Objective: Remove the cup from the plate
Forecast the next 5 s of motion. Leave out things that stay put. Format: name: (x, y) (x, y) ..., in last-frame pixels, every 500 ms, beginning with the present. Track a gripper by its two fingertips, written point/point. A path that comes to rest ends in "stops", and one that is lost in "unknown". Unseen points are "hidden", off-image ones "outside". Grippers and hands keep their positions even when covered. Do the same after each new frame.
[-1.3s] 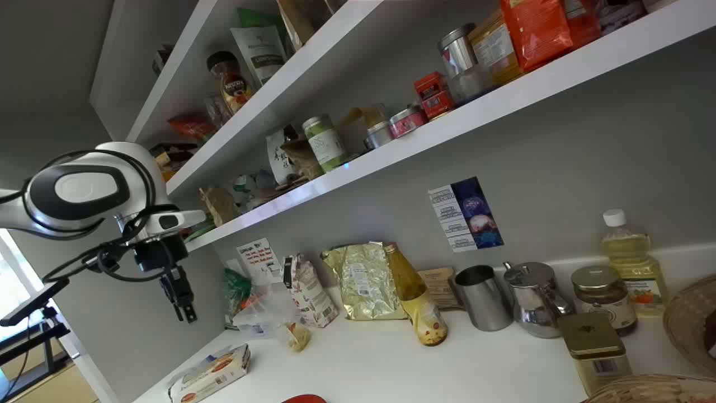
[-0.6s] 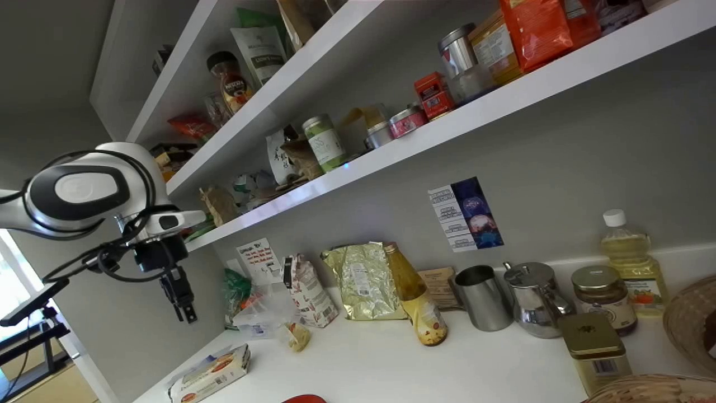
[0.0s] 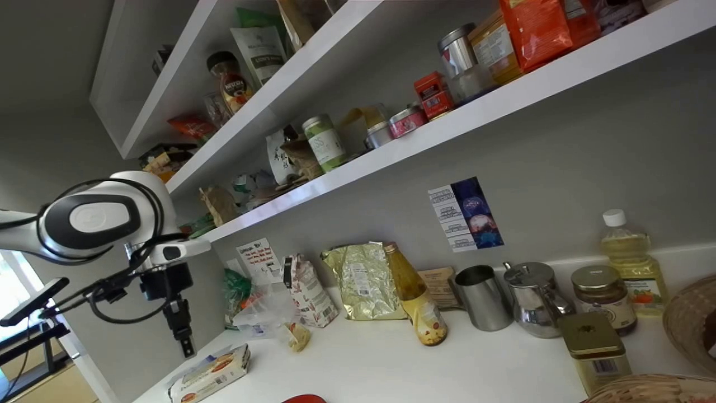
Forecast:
red cup: hidden hidden hidden hidden hidden hidden hidden hidden (249, 402) (242, 394) (236, 388)
gripper: (191, 357)/(190, 348) (202, 381)/(208, 363) outside/(227, 392) outside outside outside outside outside outside (232, 392)/(233, 391) (227, 388)/(228, 387)

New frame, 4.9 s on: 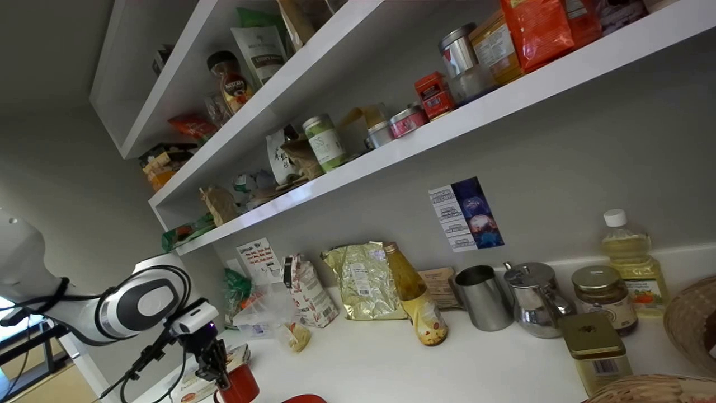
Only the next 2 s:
red cup: (237, 387) (233, 389) (226, 402) stops
gripper: (228, 388)/(229, 386) (224, 393)/(225, 391) outside outside outside

